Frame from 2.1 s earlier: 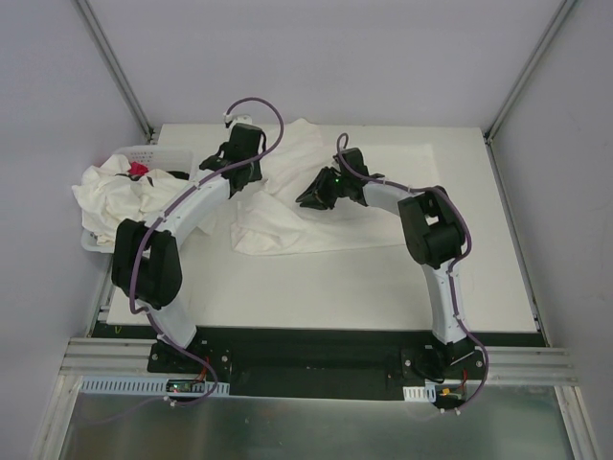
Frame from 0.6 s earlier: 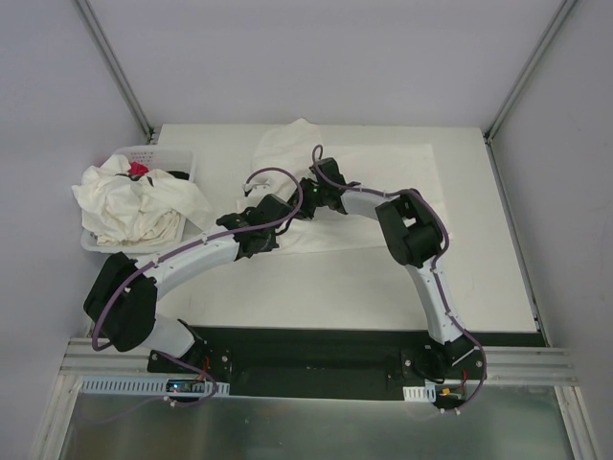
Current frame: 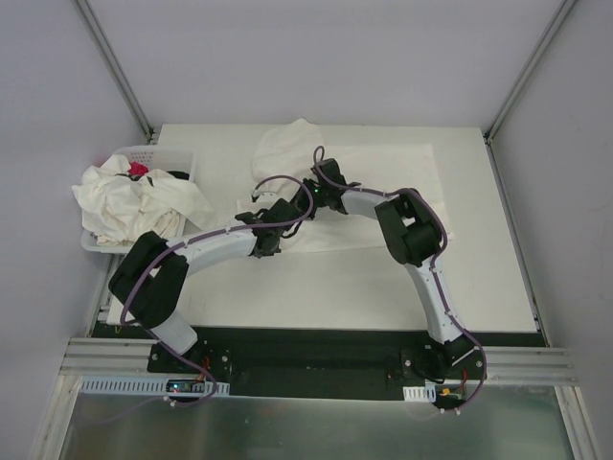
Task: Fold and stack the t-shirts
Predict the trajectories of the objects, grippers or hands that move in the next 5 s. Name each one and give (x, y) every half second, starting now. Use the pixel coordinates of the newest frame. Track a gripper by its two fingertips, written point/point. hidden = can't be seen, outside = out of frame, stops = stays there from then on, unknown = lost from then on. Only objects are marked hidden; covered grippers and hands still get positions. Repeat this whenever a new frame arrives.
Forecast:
robot's left gripper: (260, 248)/(261, 248) (263, 245)/(264, 245) (265, 240)/(266, 240) (252, 229)/(253, 229) (250, 228)/(251, 228) (247, 235)/(248, 235) (245, 244)/(246, 244) (242, 250)/(244, 250) stops
robot's right gripper: (281, 215)/(281, 215) (301, 202)/(301, 202) (291, 205)/(294, 207) (280, 213)/(285, 217) (274, 220)/(274, 220) (286, 211)/(286, 211) (280, 215)/(285, 219) (278, 220)/(282, 224) (274, 225)/(278, 229) (269, 229)/(273, 233) (271, 229)/(271, 229)

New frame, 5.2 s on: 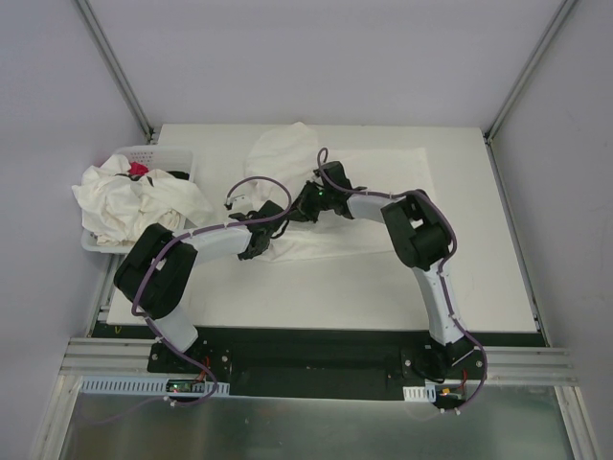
robot's left gripper: (243, 252)/(244, 251) (243, 252)/(244, 251) (244, 252)/(245, 251) (244, 252)/(245, 251) (244, 252)/(245, 252) (243, 252)/(244, 252) (240, 249)/(241, 249) (241, 240)/(242, 240) (249, 253)/(250, 253) (252, 269)/(253, 269) (241, 233)/(244, 232)
robot's right gripper: (282, 218)/(282, 218) (293, 201)/(294, 201) (285, 215)/(288, 218) (279, 220)/(279, 220) (287, 201)/(287, 201) (290, 198)/(292, 201) (294, 203)/(297, 206) (283, 213)/(285, 216) (282, 216)/(282, 216) (291, 207)/(291, 207) (298, 204)/(300, 207)

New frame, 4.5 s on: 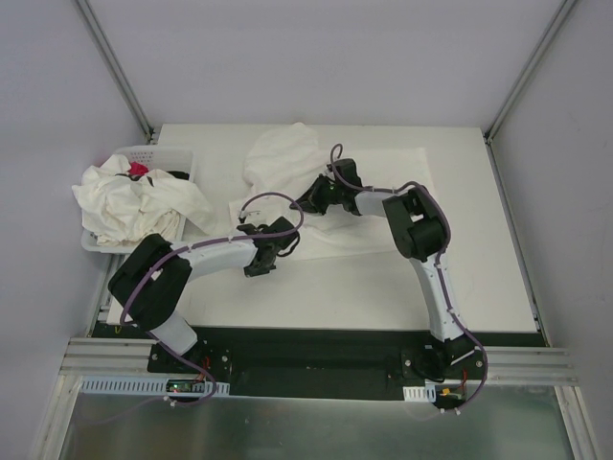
white t-shirt: (331, 199) (331, 199) (331, 199) (331, 199) (331, 199) (330, 200) (326, 204) (319, 212) (316, 215) (321, 215) (333, 215)
robot's left gripper: (251, 269)/(252, 269) (239, 232)/(243, 231) (220, 255)/(235, 248) (224, 260)/(237, 253) (229, 258)/(241, 253) (236, 259)/(237, 259) (234, 272)/(235, 272) (220, 287)/(222, 286) (211, 272)/(229, 262) (205, 241)/(224, 232) (197, 236)/(217, 227)
robot's right gripper: (292, 207)/(292, 207) (300, 204)/(301, 207) (356, 183)/(358, 187) (367, 181)/(368, 185) (379, 174)/(380, 178) (389, 175)/(390, 179) (389, 177)/(389, 181) (384, 176)/(384, 180) (364, 168)/(365, 172) (365, 176)/(366, 182) (402, 185)/(402, 191)

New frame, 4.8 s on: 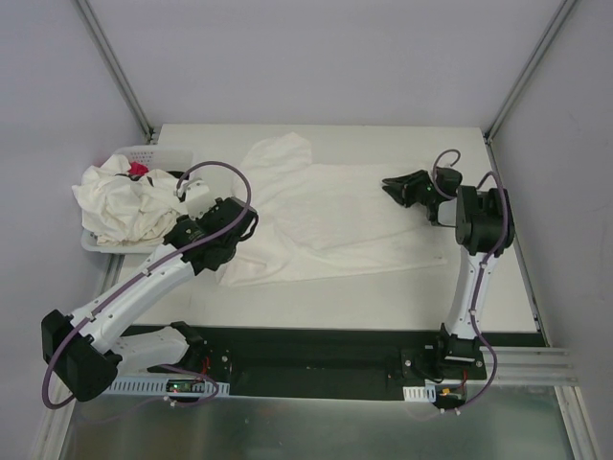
white t-shirt: (327, 215) (346, 216) (360, 217) stops
robot's left gripper: (199, 237)/(219, 228) (195, 235)/(215, 226) (211, 235)/(231, 227) (222, 230)/(241, 224) (222, 230)/(242, 224) (222, 230)/(242, 225) stops
robot's right gripper: (385, 181)/(385, 186) (425, 192)/(425, 198) (348, 178)/(349, 184) (327, 207)/(329, 212) (309, 223)/(311, 229) (305, 223)/(306, 227) (295, 228)/(295, 228) (300, 222)/(301, 224) (303, 216)/(305, 221) (307, 216)/(309, 221) (300, 218)/(303, 223)

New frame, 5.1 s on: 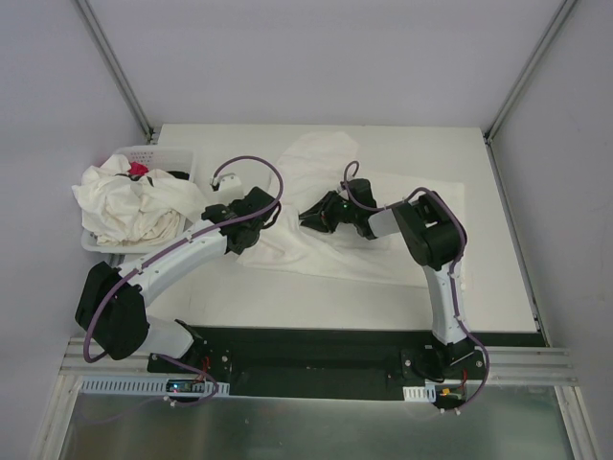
robot's left gripper: (219, 233)/(238, 228) (218, 233)/(238, 228) (219, 239)/(238, 234) (222, 240)/(241, 235) (223, 240)/(242, 236) (222, 242)/(240, 237) (219, 244)/(238, 239) (259, 207)/(277, 205) (292, 161)/(309, 162) (317, 177)/(327, 177) (316, 177)/(326, 176)
robot's right gripper: (299, 218)/(301, 223) (299, 219)/(299, 219) (314, 213)/(314, 213) (332, 203)/(332, 203) (338, 210)/(338, 210) (343, 209)/(343, 210) (350, 201)/(351, 205) (360, 209)/(361, 212) (385, 200)/(386, 203) (382, 188)/(383, 191) (396, 177)/(396, 180)

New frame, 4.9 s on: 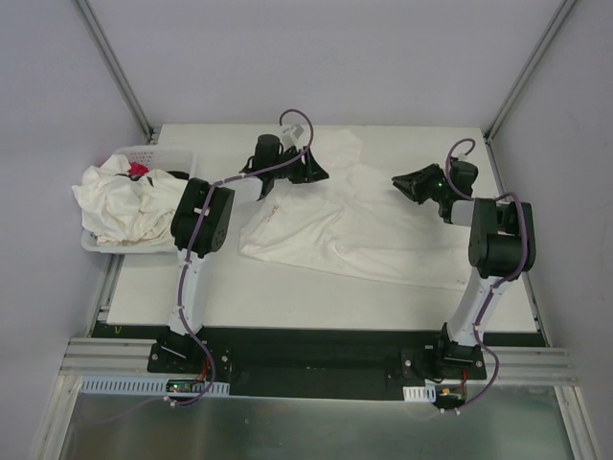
white t-shirt: (360, 217) (352, 216) (332, 227) stops
robot's left gripper: (318, 175)/(327, 174) (298, 187)/(310, 184) (270, 213)/(283, 209) (268, 172)/(288, 168) (239, 170)/(257, 163) (245, 155)/(261, 147) (252, 159)/(263, 153) (258, 158)/(260, 158) (247, 157)/(264, 147) (244, 158)/(261, 148) (251, 158)/(264, 151)
robot's right gripper: (394, 178)/(395, 182) (406, 160)/(406, 164) (434, 142)/(433, 146) (404, 153)/(404, 158) (401, 163)/(400, 168) (403, 165)/(402, 169) (407, 166)/(406, 170) (409, 166)/(409, 170) (410, 166)/(410, 170) stops

